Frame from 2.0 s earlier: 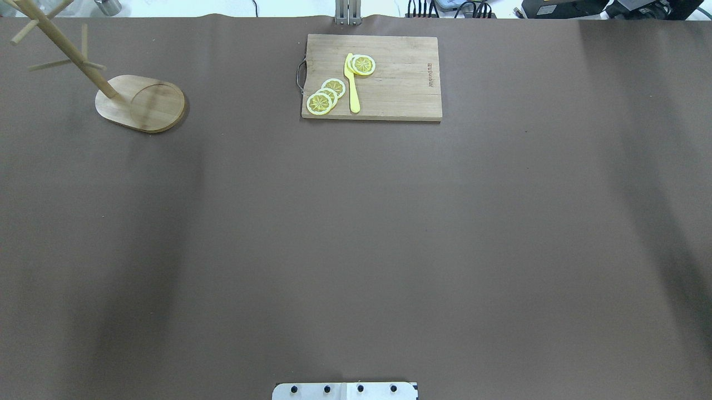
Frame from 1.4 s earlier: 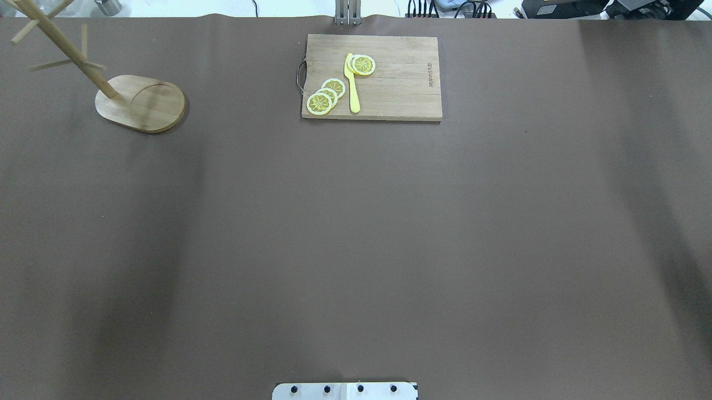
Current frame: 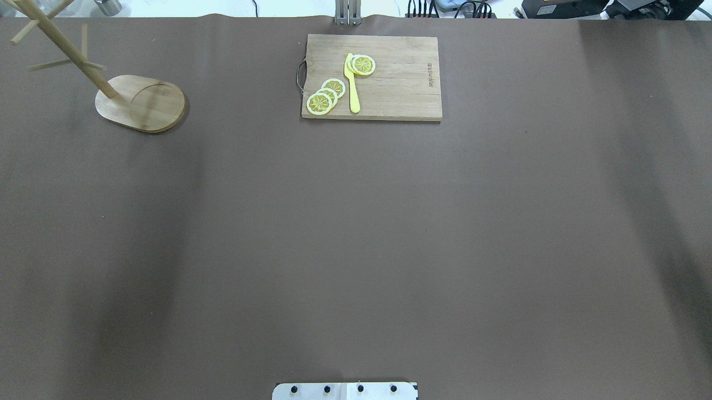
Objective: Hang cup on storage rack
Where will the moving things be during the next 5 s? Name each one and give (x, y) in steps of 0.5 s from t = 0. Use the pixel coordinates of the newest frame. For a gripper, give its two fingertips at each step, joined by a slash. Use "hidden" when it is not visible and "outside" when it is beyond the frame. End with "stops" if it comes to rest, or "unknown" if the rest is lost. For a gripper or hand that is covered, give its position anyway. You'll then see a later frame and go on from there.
blue mug with yellow interior: hidden hidden hidden hidden hidden hidden hidden hidden hidden (673, 98) (519, 95)
robot's right gripper: outside outside outside outside outside outside outside outside outside outside (549, 80)/(550, 79)

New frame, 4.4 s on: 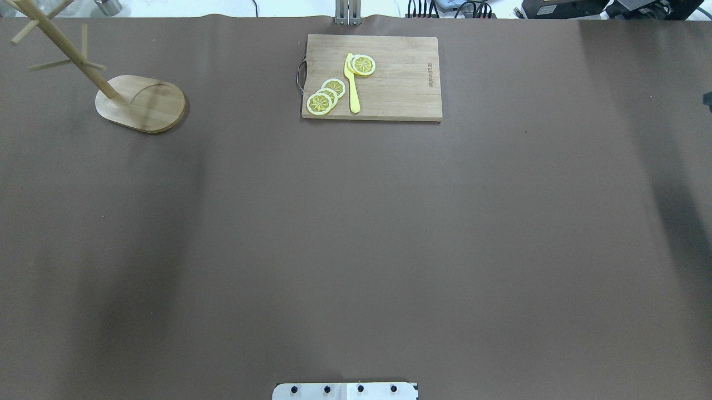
blue mug with yellow interior: (710, 100) (552, 90) (422, 142) (355, 176) (335, 190) (328, 193) stops
robot's left gripper: outside outside outside outside outside outside outside (24, 110)/(53, 129) (135, 117)/(156, 141) (217, 143)/(242, 170) (270, 181)/(295, 209)
robot's right gripper: outside (598, 67)/(599, 66) (438, 132)/(439, 131) (376, 163)/(377, 162) (358, 182)/(359, 181) (342, 183)/(352, 177) (323, 161)/(361, 144) (357, 121)/(399, 114) (434, 112)/(475, 111) (465, 116)/(505, 116) (468, 115)/(507, 117)

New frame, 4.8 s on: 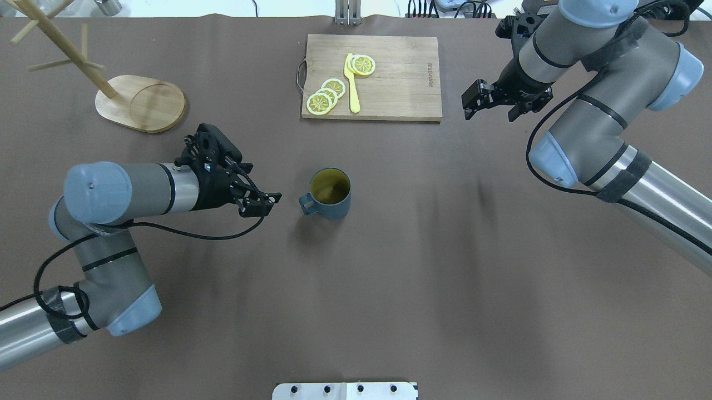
blue mug with yellow interior: (328, 193) (328, 193) (328, 193) (328, 193) (331, 192) (338, 181) (312, 110) (253, 19) hidden hidden hidden
robot's left gripper: (253, 169)/(278, 196) (291, 203)/(314, 230) (300, 210)/(320, 235) (295, 196)/(315, 219) (305, 196)/(316, 209) (320, 193)/(326, 198) (293, 125)/(300, 126) (230, 29)/(233, 22) (148, 1)/outside outside outside
robot's right gripper: (468, 116)/(508, 117) (466, 114)/(506, 116) (462, 111)/(502, 114) (457, 109)/(497, 111) (454, 110)/(494, 113) (453, 111)/(493, 114) (452, 111)/(492, 114) (449, 109)/(490, 112) (444, 106)/(485, 109) (438, 107)/(478, 110) (436, 108)/(476, 112)

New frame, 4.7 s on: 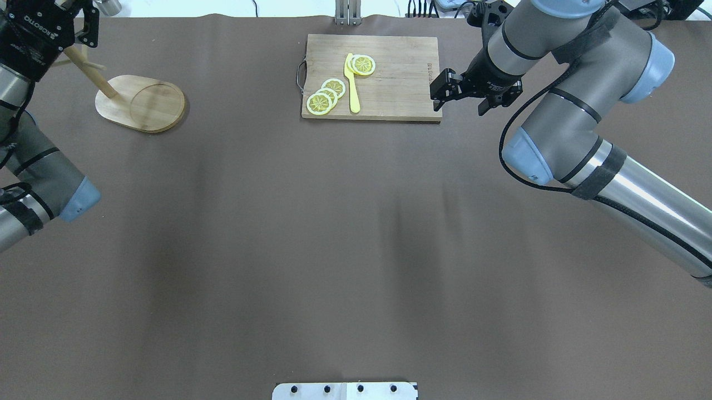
blue mug with yellow interior: hidden hidden (98, 2) (97, 4) (95, 5) (88, 9) (84, 12) stops
robot's left gripper: outside outside (100, 1)/outside (99, 11)/(88, 3) (95, 13)/(84, 5) (86, 20)/(75, 12) (82, 27)/(71, 19) (77, 35)/(64, 25) (84, 53)/(39, 21) (65, 59)/(11, 24) (56, 55)/outside
robot's right gripper: (437, 107)/(478, 111) (435, 109)/(476, 112) (433, 110)/(473, 113) (431, 112)/(472, 115) (431, 114)/(471, 116) (430, 115)/(470, 117) (429, 117)/(469, 119) (428, 118)/(468, 120) (427, 119)/(468, 121) (426, 121)/(467, 123) (426, 125)/(466, 126)

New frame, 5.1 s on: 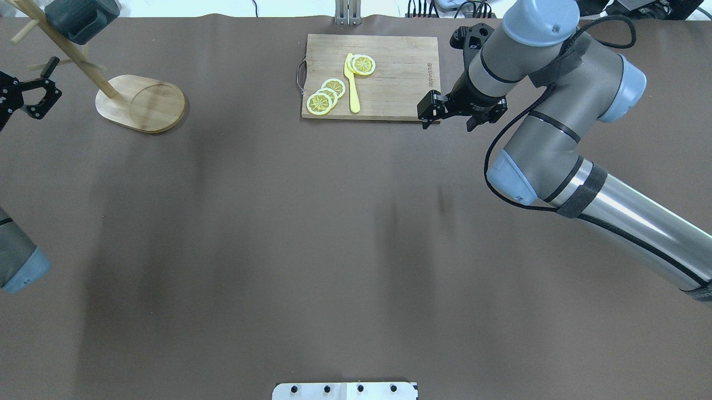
robot's left gripper: (52, 56)/outside (18, 61)/outside outside outside outside outside outside outside outside outside outside
robot's right gripper: (427, 125)/(467, 127) (463, 104)/(504, 108) (572, 82)/(613, 85) (668, 96)/(711, 95) outside outside outside outside outside outside outside

